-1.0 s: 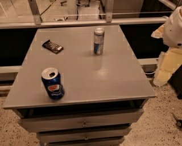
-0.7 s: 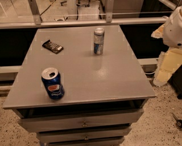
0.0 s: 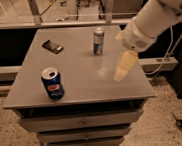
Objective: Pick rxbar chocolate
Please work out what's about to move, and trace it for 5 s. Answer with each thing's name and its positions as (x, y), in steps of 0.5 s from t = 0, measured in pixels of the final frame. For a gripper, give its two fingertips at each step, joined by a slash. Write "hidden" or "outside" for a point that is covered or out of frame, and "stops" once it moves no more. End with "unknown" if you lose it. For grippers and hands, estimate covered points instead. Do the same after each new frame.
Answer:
black rxbar chocolate bar: (53, 47) (53, 47) (53, 47) (53, 47) (53, 47) (53, 47) (53, 47) (53, 47) (53, 47) (49, 48) (49, 43)
robot gripper: (117, 79)/(116, 38) (103, 77)/(104, 38) (92, 75)/(94, 38) (73, 67)/(81, 34) (58, 58)/(70, 32) (49, 56)/(62, 32) (43, 57)/(55, 35) (42, 58)/(54, 38) (43, 56)/(53, 40) (45, 52)/(51, 43) (47, 46)/(50, 40)

